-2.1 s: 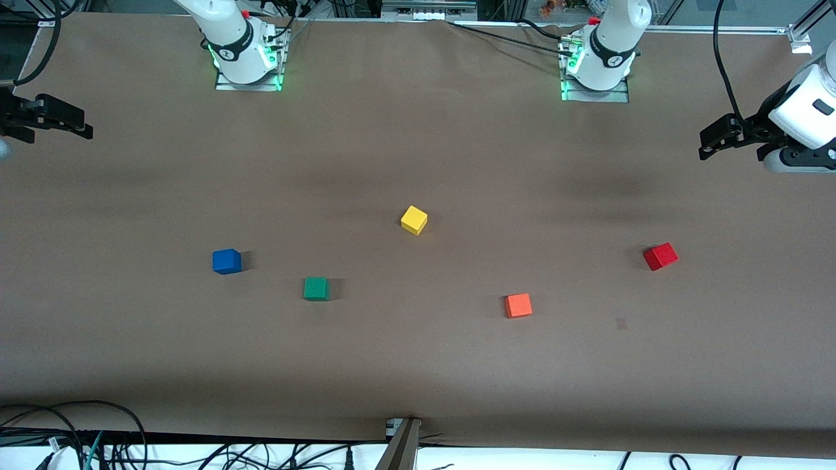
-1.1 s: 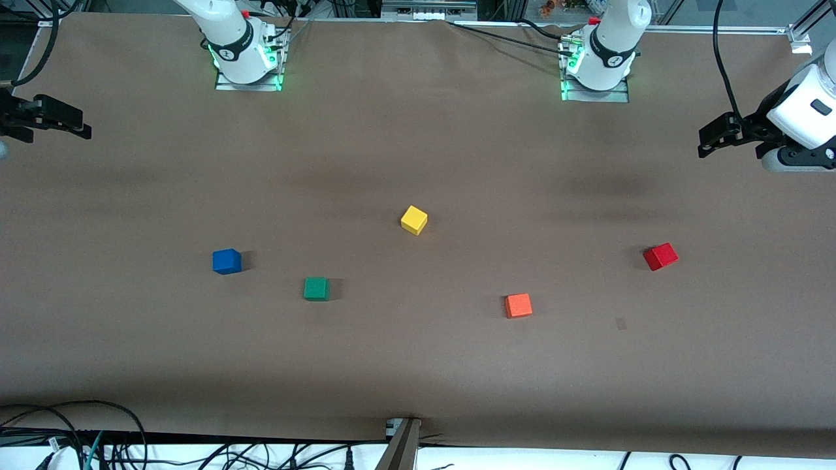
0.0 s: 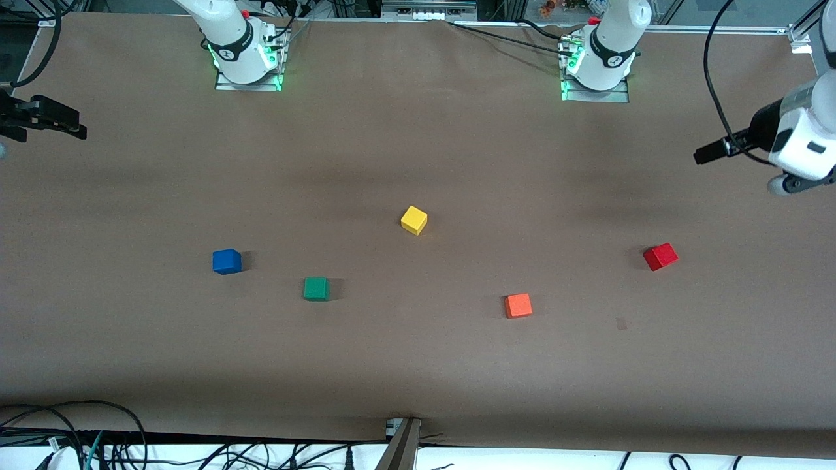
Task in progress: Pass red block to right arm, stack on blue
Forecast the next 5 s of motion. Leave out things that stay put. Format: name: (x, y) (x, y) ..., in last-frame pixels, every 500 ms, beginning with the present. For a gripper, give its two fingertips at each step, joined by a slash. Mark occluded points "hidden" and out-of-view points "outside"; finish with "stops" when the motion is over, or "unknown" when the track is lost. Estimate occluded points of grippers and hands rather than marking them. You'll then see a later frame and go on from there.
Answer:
red block: (660, 256) (660, 256) (660, 256) (660, 256) (660, 256) (659, 257) (658, 259) (648, 257) (614, 251) (580, 246) (540, 245)
robot's left gripper: (697, 160)/(742, 144) (675, 218)/(714, 203) (657, 262)/(691, 247) (646, 266)/(680, 255) (648, 259)/(681, 249) (646, 263)/(679, 253) (646, 263)/(665, 257) (640, 261)/(660, 256) (620, 251)/(642, 247) (570, 248)/(591, 249) (521, 234)/(538, 244)
robot's right gripper: (28, 137)/(83, 134) (28, 137)/(83, 134) (29, 138)/(83, 135) (27, 139)/(82, 137) (27, 139)/(82, 137) (34, 144)/(87, 142) (42, 151)/(95, 148) (66, 157)/(115, 152) (183, 179)/(214, 166) (261, 205)/(278, 196) (306, 224)/(317, 219)

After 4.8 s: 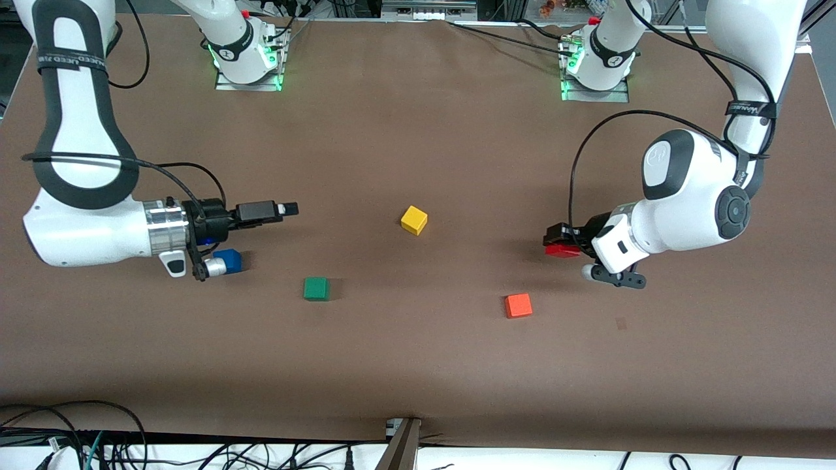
red block: (563, 243) (517, 248) (470, 252) (426, 246) (383, 231) (382, 230) (378, 228) (370, 221) (368, 219) (360, 222) (327, 226)
robot's left gripper: (542, 240)/(562, 245) (500, 235)/(515, 250) (466, 239)/(473, 263) (400, 235)/(405, 261) (369, 217)/(372, 243) (368, 216)/(371, 243) (366, 215)/(369, 242) (355, 206)/(358, 233) (355, 207)/(358, 234) (360, 200)/(365, 245) (377, 205)/(384, 255)
robot's right gripper: (284, 216)/(298, 208) (321, 228)/(328, 227) (344, 223)/(344, 228) (371, 216)/(371, 222) (371, 227)/(368, 227) (366, 228)/(356, 229) (368, 230)/(355, 231) (376, 229)/(367, 230) (376, 230)/(369, 230) (371, 232)/(363, 232) (335, 240)/(333, 238)

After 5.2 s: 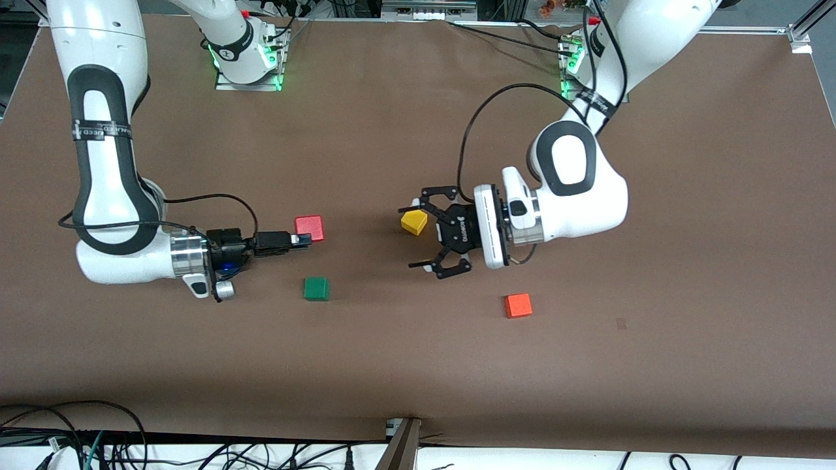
red block: (308, 228) (256, 246) (213, 261) (211, 261) (209, 260) (210, 259) (217, 256) stops
robot's left gripper: (399, 213)/(409, 263) (458, 215)/(467, 261) (538, 203)/(552, 244) (602, 209)/(638, 238) (655, 187)/(706, 208) (704, 156)/(764, 166) (689, 152)/(747, 159) stops
robot's right gripper: (310, 243)/(313, 238) (235, 262)/(251, 255) (200, 278)/(221, 270) (201, 276)/(223, 269) (198, 273)/(220, 267) (200, 271)/(222, 265) (207, 269)/(229, 264) (207, 269)/(229, 264) (206, 269)/(227, 264) (205, 268)/(227, 263) (190, 273)/(228, 264)

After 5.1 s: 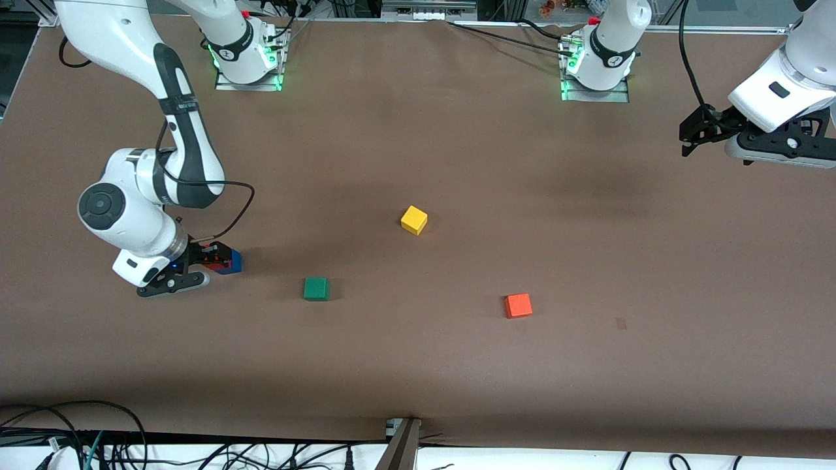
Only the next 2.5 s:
robot's right gripper: (186, 273)/(225, 264) (160, 252)/(202, 243) (123, 211)/(169, 202) (77, 171)/(127, 165) (74, 133)/(126, 130) (48, 119)/(104, 118)

